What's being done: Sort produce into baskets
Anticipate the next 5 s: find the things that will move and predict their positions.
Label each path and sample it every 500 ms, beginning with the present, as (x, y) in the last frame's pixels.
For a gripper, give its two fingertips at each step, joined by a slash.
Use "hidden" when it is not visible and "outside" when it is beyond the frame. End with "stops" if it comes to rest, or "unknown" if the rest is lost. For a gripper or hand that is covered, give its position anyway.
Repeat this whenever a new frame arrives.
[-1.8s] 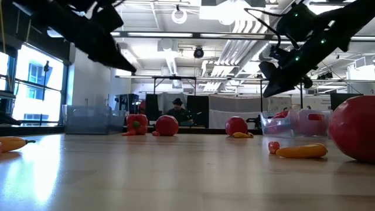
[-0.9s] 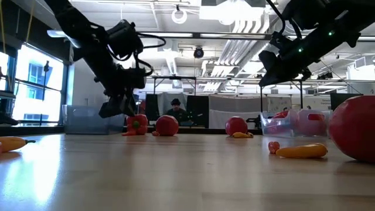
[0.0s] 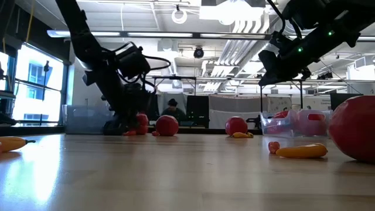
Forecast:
red bell pepper: (138, 124) (139, 124) (149, 104) (160, 91) (167, 83) (168, 78) (169, 74) (170, 72) (170, 70) (170, 67) (171, 63)
robot's left gripper: (136, 122)/(135, 125) (139, 122)/(138, 122) (143, 94)/(143, 94) (154, 76)/(154, 76) (156, 68)/(156, 68) (156, 64)/(156, 64) (161, 54)/(161, 54) (162, 52)/(162, 52) (163, 51)/(163, 51) (163, 51)/(163, 51) (163, 45)/(163, 45)
robot's right gripper: (259, 84)/(259, 84) (257, 84)/(257, 84) (247, 78)/(248, 78) (221, 76)/(228, 79) (178, 65)/(188, 69) (168, 58)/(176, 60) (167, 59)/(173, 63) (168, 60)/(173, 64) (180, 58)/(187, 59) (206, 77)/(207, 77) (193, 61)/(197, 67)

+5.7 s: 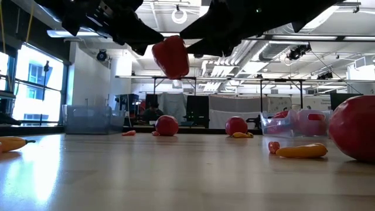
red bell pepper: (171, 57) (176, 46) (180, 39) (187, 40) (221, 57) (272, 86) (286, 102) (287, 105) (288, 108) (289, 109) (291, 110)
robot's left gripper: (163, 39)/(163, 39) (166, 32)/(166, 32) (171, 21)/(171, 21) (175, 20)/(175, 19) (177, 32)/(177, 28) stops
robot's right gripper: (181, 36)/(186, 50) (179, 29)/(182, 45) (179, 28)/(181, 44) (181, 34)/(182, 45) (213, 59)/(220, 64) (271, 91)/(282, 87) (279, 106)/(292, 102) (279, 107)/(294, 102) (278, 105)/(294, 100) (281, 101)/(293, 96) (286, 97)/(287, 97)

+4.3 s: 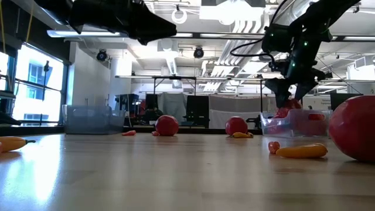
red bell pepper: (289, 109) (289, 109) (294, 113) (294, 113) (295, 115) (294, 116) (295, 115) (293, 115) (285, 115) stops
robot's left gripper: (177, 33)/(176, 29) (177, 33)/(176, 30) (177, 33)/(176, 30) (176, 37)/(175, 34) (176, 38)/(175, 35) (175, 39)/(174, 36) (175, 40)/(174, 37) (175, 40)/(174, 37) (174, 43)/(173, 41) (170, 43)/(168, 41) (148, 64)/(145, 62)
robot's right gripper: (279, 107)/(295, 101) (286, 95)/(286, 95) (292, 104)/(292, 104) (292, 103)/(292, 103) (297, 105)/(297, 105) (296, 103)/(296, 103) (303, 101)/(303, 101) (309, 111)/(309, 111) (295, 110)/(295, 110) (293, 108)/(293, 108) (284, 96)/(284, 96)

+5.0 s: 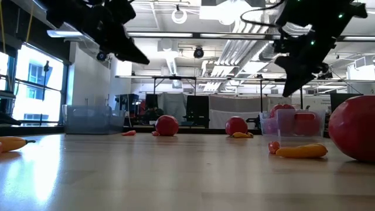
small red chili pepper: (129, 134) (129, 134) (129, 134) (129, 134) (129, 134) (129, 134) (129, 134) (135, 117) (123, 117) (111, 117) (102, 118)
robot's left gripper: (148, 64)/(145, 62) (133, 95)/(136, 95) (136, 105)/(141, 106) (133, 118)/(139, 121) (133, 123)/(138, 126) (131, 126)/(135, 130) (131, 132)/(133, 134) (140, 115)/(140, 115) (116, 93)/(116, 93) (107, 111)/(107, 111) (107, 118)/(109, 119)
robot's right gripper: (284, 96)/(284, 96) (267, 74)/(267, 74) (266, 72)/(266, 72) (266, 72)/(266, 72) (266, 72)/(266, 72) (266, 73)/(266, 73) (266, 78)/(266, 78) (266, 79)/(266, 79) (265, 78)/(265, 78) (258, 74)/(258, 74) (246, 88)/(246, 88)

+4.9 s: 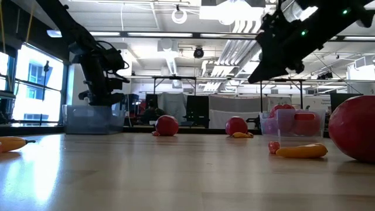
small red chili pepper: (102, 117) (102, 122) (101, 127) stops
small orange chili pepper: (241, 135) (241, 135) (241, 135) (241, 135) (241, 135) (233, 130) (197, 103) (151, 57) (143, 39) (143, 37) (140, 52)
robot's left gripper: (107, 118)/(108, 119) (110, 113)/(115, 115) (119, 99)/(123, 100) (126, 93)/(128, 93) (128, 92)/(129, 92) (130, 90)/(131, 90) (138, 81)/(137, 79) (145, 67)/(142, 63) (148, 49)/(144, 45) (148, 45)/(148, 44) (148, 61)/(148, 60)
robot's right gripper: (248, 82)/(248, 82) (236, 110)/(244, 110) (238, 120)/(238, 116) (239, 126)/(235, 122) (240, 138)/(234, 135) (236, 137)/(235, 137) (184, 104)/(184, 104) (145, 47)/(145, 47) (141, 29)/(141, 29) (140, 29)/(141, 30) (155, 34)/(161, 38)

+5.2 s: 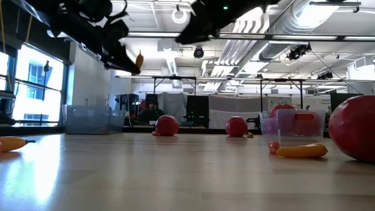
small orange chili pepper: (139, 63) (124, 85) (108, 108) (102, 114) hidden hidden hidden hidden hidden hidden hidden
small orange chili pepper: (250, 135) (250, 135) (250, 135) (250, 135) (250, 135) (250, 135) (250, 135) (249, 135) (241, 131) (212, 107) (185, 81)
robot's left gripper: (138, 74)/(138, 74) (103, 99)/(103, 99) (103, 115)/(104, 115) (97, 117)/(100, 118) (117, 108)/(117, 108) (130, 83)/(130, 83) (131, 78)/(131, 78) (131, 78)/(131, 78) (133, 78)/(133, 78) (140, 68)/(140, 67) (153, 62)/(150, 58)
robot's right gripper: (177, 42)/(182, 44) (212, 64)/(217, 61) (214, 67)/(219, 64) (220, 71)/(225, 69) (235, 99)/(241, 97) (240, 116)/(249, 115) (243, 133)/(253, 131) (246, 138)/(253, 136) (243, 136)/(244, 136) (207, 109)/(207, 108) (183, 77)/(183, 77)

